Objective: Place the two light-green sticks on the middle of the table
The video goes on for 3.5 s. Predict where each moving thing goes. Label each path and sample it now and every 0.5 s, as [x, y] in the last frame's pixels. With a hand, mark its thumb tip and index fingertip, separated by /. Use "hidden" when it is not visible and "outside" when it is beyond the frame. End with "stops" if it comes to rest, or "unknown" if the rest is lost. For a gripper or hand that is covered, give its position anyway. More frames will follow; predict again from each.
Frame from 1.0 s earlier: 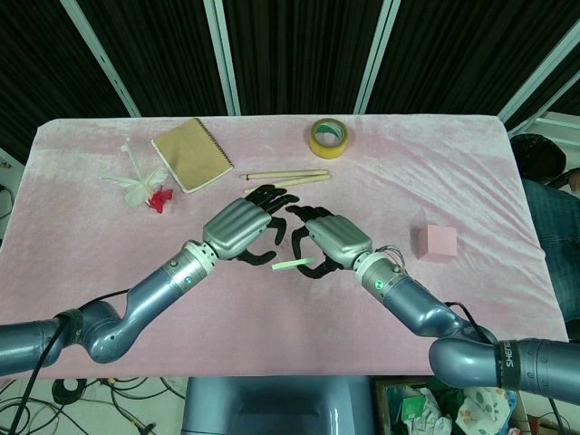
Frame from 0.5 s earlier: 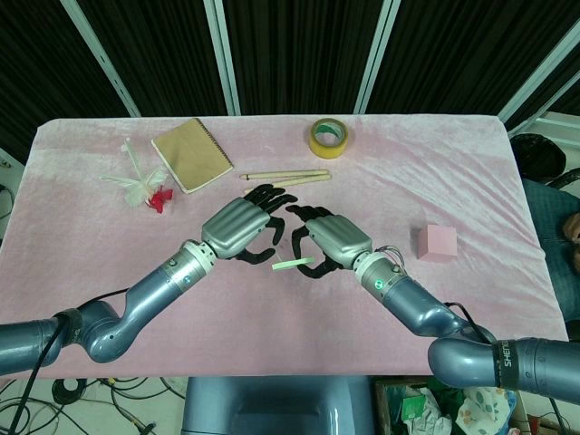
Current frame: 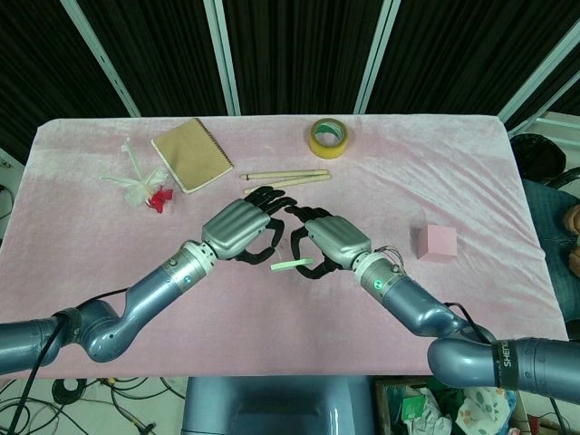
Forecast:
light-green stick: [292, 264] [295, 264] [320, 262] [340, 266] [335, 276] [332, 285] [336, 289] [336, 289]
thin flat light-green stick: [279, 258] [280, 256] [252, 242] [223, 246] [231, 267] [244, 283] [238, 286] [238, 286]
left robot hand: [274, 249]/[273, 247] [274, 249]/[273, 246] [246, 239]/[246, 235] [219, 244]/[217, 240] [227, 265]/[226, 261] [244, 283]/[252, 264] [227, 271]/[247, 225] [205, 244]/[220, 192]
right robot hand: [298, 267]/[297, 259] [300, 266]/[300, 259] [326, 265]/[326, 258] [346, 269]/[346, 262] [340, 279]/[340, 273] [338, 290]/[334, 265] [370, 281]/[363, 224] [409, 257]/[410, 196]

